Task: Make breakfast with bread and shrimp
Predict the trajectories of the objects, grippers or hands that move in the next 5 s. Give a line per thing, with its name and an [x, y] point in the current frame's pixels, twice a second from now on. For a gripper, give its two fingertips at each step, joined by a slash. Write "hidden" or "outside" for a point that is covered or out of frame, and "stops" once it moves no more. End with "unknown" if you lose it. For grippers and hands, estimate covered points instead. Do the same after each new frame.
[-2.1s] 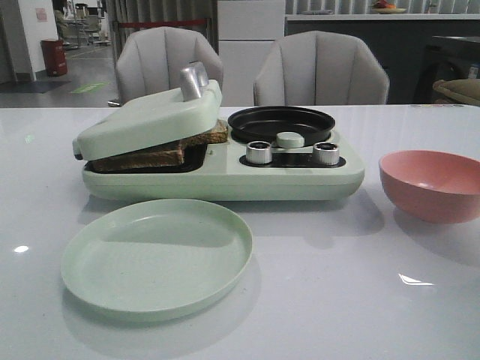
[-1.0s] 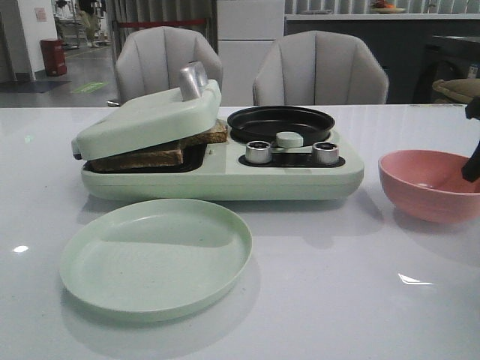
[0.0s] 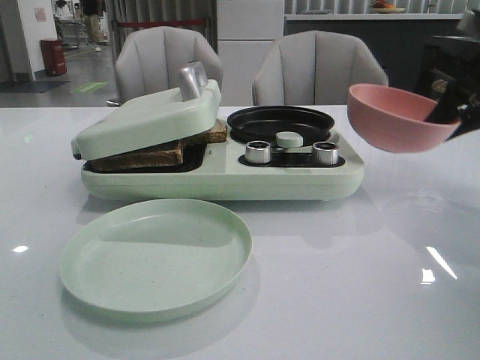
pink bowl: [403, 118] [333, 48] [309, 36] [295, 54] [281, 73] [283, 59] [286, 24] [307, 40] [377, 85] [442, 130] [438, 160]
shrimp: hidden [330, 61] [306, 58] [291, 86] [275, 115] [266, 131] stops
robot's right gripper: [431, 131]/[443, 138] [361, 50]/[373, 53] [339, 30]/[351, 30] [315, 55]/[327, 49] [285, 54]/[293, 43] [318, 39]/[330, 31] [315, 5]/[329, 5] outside/[362, 0] [458, 44]/[472, 48] outside [473, 179]/outside

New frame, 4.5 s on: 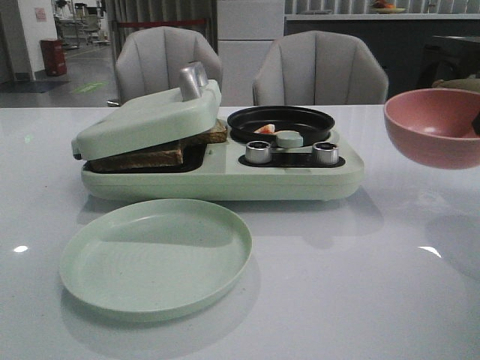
pink bowl: [442, 128] [439, 158] [436, 187] stops
robot's right gripper: outside [474, 178]/outside [478, 130]/outside outside outside outside stops

